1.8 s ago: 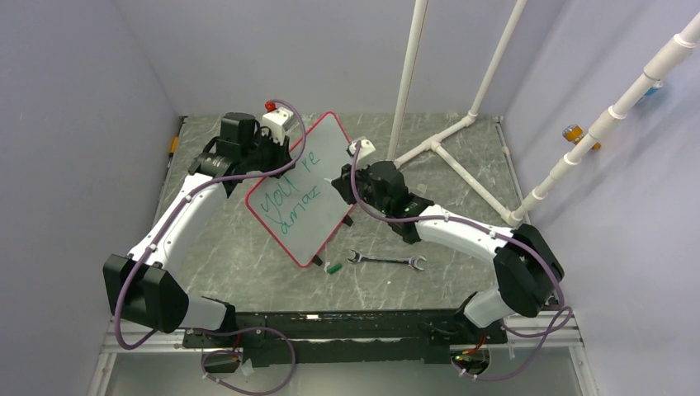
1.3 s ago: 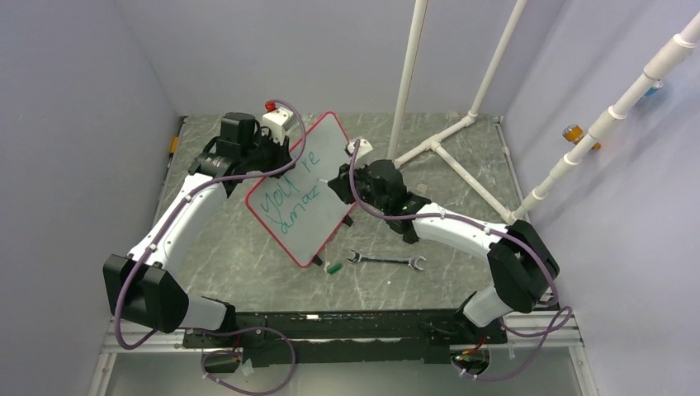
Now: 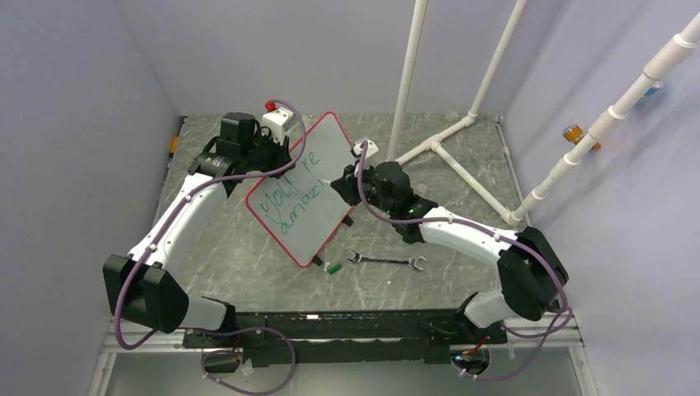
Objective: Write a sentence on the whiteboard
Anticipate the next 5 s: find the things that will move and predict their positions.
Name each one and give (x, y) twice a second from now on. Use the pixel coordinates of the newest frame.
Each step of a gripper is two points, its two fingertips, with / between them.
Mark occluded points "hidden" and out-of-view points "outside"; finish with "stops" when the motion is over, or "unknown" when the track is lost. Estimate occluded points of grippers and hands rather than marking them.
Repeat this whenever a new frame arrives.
white marker pen with green tip: (336, 185) (332, 184) (330, 182) (334, 178) (336, 179) (339, 184) (336, 180) (336, 174) (339, 174) (342, 178) (346, 174)

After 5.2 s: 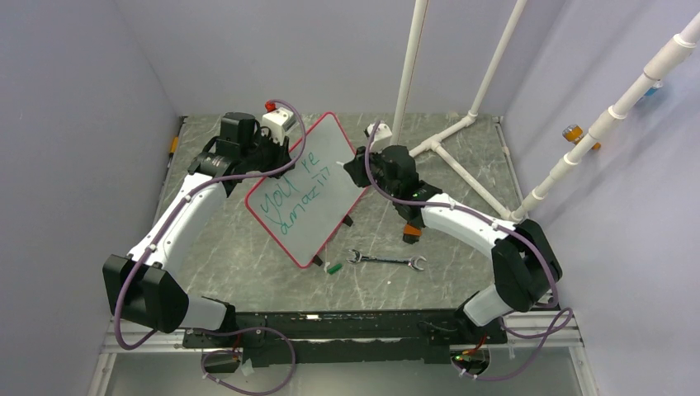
white marker pen with green tip: (349, 167) (347, 165) (343, 166) (342, 169) (343, 169) (343, 168) (343, 166) (345, 170) (350, 179) (347, 180) (345, 189)
robot's right gripper: (346, 165)/(349, 164) (344, 164)/(347, 163) (340, 164)/(342, 163) (339, 166)/(341, 165) (340, 168)/(342, 167) (340, 165)/(343, 164) (340, 164)/(342, 163) (341, 168)/(344, 167) (345, 177)/(348, 176) (341, 179)/(344, 178) (349, 179)/(351, 177)

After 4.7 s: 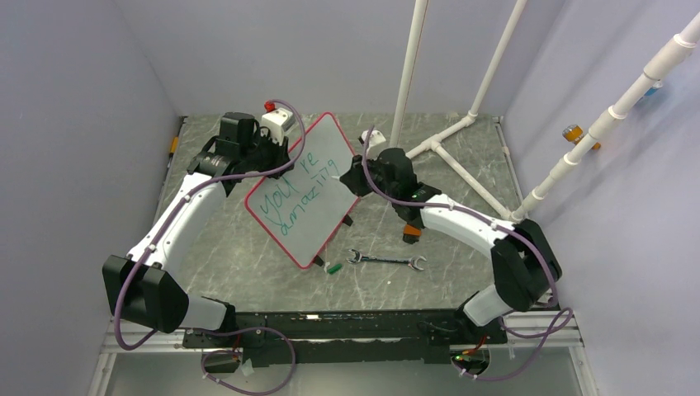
white marker pen with green tip: (346, 180) (345, 197) (342, 215) (331, 234) (322, 248) (318, 254) (316, 258) (315, 256) (313, 253) (313, 248) (313, 241)
robot's right gripper: (342, 178)/(344, 177) (352, 191)/(354, 189) (340, 214)/(342, 212) (328, 233)/(330, 230) (319, 247)/(321, 244) (314, 257)/(315, 255) (312, 258)/(314, 255) (311, 254)/(313, 252) (309, 252)/(311, 249) (307, 247)/(309, 244) (310, 237)/(312, 235)

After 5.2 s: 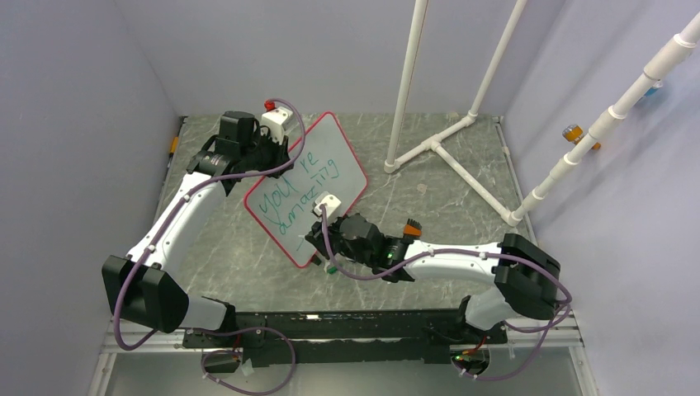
white marker pen with green tip: (312, 238) (311, 245) (315, 251) (319, 252) (321, 245) (318, 239) stops
robot's right gripper: (306, 236)/(309, 233) (303, 239)/(306, 237) (311, 249)/(313, 247) (314, 248)/(316, 246) (313, 242)/(316, 240) (314, 234)/(316, 231) (313, 230)/(315, 228) (312, 230)/(315, 228) (319, 241)/(322, 239) (320, 241)/(322, 239) (316, 237)/(318, 235)

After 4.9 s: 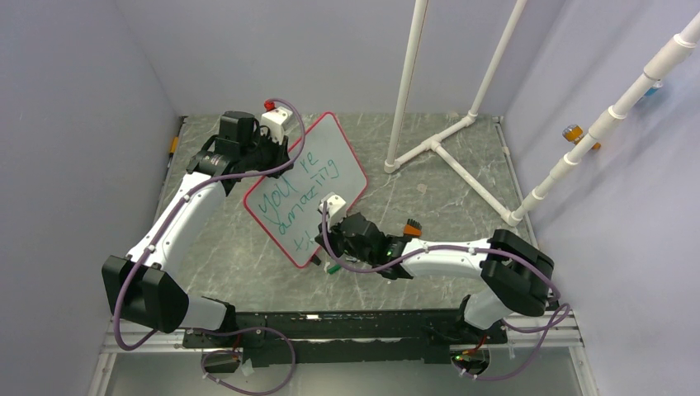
white marker pen with green tip: (320, 240) (321, 234) (322, 228) (325, 226) (325, 227) (327, 232) (328, 227) (327, 220) (326, 217) (329, 219) (334, 214)
robot's right gripper: (316, 237)/(319, 235) (316, 230)/(318, 228) (318, 223)/(321, 221) (321, 221)/(323, 219) (319, 223)/(322, 221) (324, 230)/(326, 228) (329, 223)/(331, 221) (323, 214)/(326, 212) (321, 211)/(324, 209) (323, 216)/(325, 214) (333, 213)/(336, 212)

